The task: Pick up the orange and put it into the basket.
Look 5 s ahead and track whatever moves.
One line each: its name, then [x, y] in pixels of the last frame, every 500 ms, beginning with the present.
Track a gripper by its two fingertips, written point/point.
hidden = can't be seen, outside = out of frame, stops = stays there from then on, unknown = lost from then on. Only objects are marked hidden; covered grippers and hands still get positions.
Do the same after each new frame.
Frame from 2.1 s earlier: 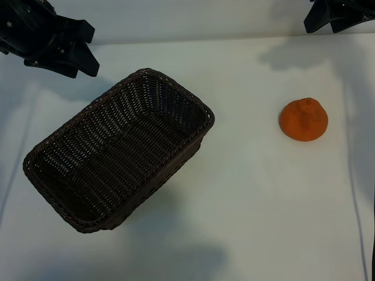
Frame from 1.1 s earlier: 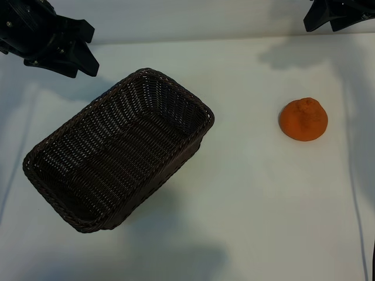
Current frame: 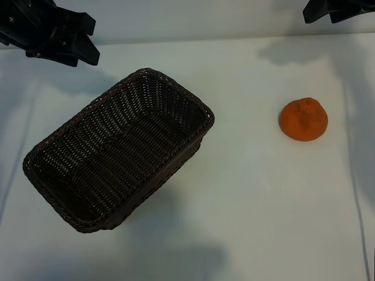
dark brown wicker basket: [118, 150] [118, 150] [118, 150] [118, 150] [118, 150] [118, 150] [118, 150] [118, 150] [118, 150] [121, 149] [126, 147]
robot's left gripper: [77, 60]/[97, 58] [76, 71]/[97, 70] [39, 39]/[63, 33] [14, 94]/[38, 87] outside/[13, 148] outside/[7, 165] outside/[17, 177] [3, 186]/[24, 174] [22, 179]/[41, 167] [29, 181]/[47, 169] [36, 182]/[54, 171]

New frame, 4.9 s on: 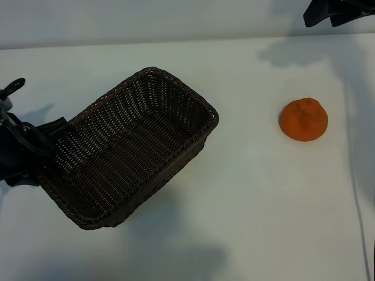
dark brown wicker basket: [125, 148] [130, 146] [130, 143] [122, 138] [100, 128] [111, 119] [124, 116] [138, 110] [152, 108] [166, 112] [180, 115]
robot's left gripper: [35, 181]/[53, 169] [46, 183]/[63, 172] [52, 180]/[64, 172] [39, 162]/[48, 156] [4, 131]/[14, 126] [12, 124]/[23, 119] [28, 110]/[38, 107] [51, 107]/[60, 105] [64, 92]/[71, 89] [86, 105]/[94, 103] [100, 109]/[108, 107]

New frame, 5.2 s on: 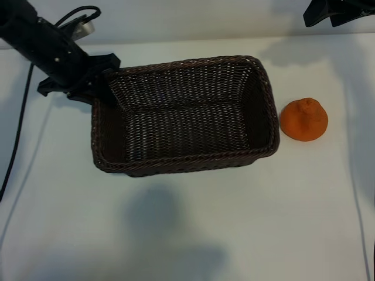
dark brown wicker basket: [185, 116] [190, 120] [193, 123] [194, 123] [196, 124] stops
robot's left gripper: [107, 107]/[114, 104] [122, 107]/[129, 105] [120, 109]/[128, 107] [120, 109]/[128, 107] [118, 106]/[134, 101] [108, 91]/[126, 86] [103, 70]/[122, 66] [98, 42]/[117, 37] [93, 72]/[112, 69] [82, 85]/[100, 80] [83, 85]/[101, 80]

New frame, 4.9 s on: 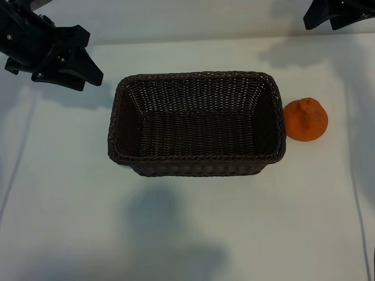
robot's right gripper: [309, 23]/[331, 24] [309, 23]/[331, 23] [314, 27]/[337, 26] [317, 49]/[340, 48] [315, 66]/[337, 63] [315, 66]/[337, 63] [317, 67]/[339, 63] [316, 75]/[336, 72] [313, 99]/[332, 97] [308, 110]/[327, 108] [300, 108]/[319, 108]

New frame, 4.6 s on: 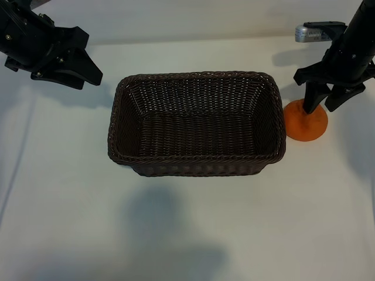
orange: [304, 119] [304, 120] [304, 119] [306, 107] [319, 81] [330, 57] [320, 51] [282, 62] [231, 81] [197, 97] [198, 112]
robot's right gripper: [308, 110]/[327, 108] [299, 108]/[318, 108] [298, 118]/[313, 118] [310, 113]/[313, 113] [328, 78]/[331, 78] [343, 47]/[346, 47] [335, 42]/[339, 41] [286, 56]/[289, 55] [236, 74]/[239, 73] [200, 86]/[203, 85] [200, 110]/[202, 109]

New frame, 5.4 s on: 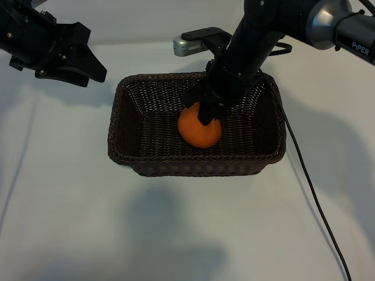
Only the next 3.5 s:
orange: [199, 125] [202, 129] [203, 135] stops
robot's right gripper: [202, 121]/[204, 120] [195, 128]/[213, 122] [196, 119]/[214, 112] [215, 95]/[233, 85] [242, 89]/[261, 81] [296, 83]/[315, 77] [330, 57]/[350, 54] [328, 54]/[346, 52]

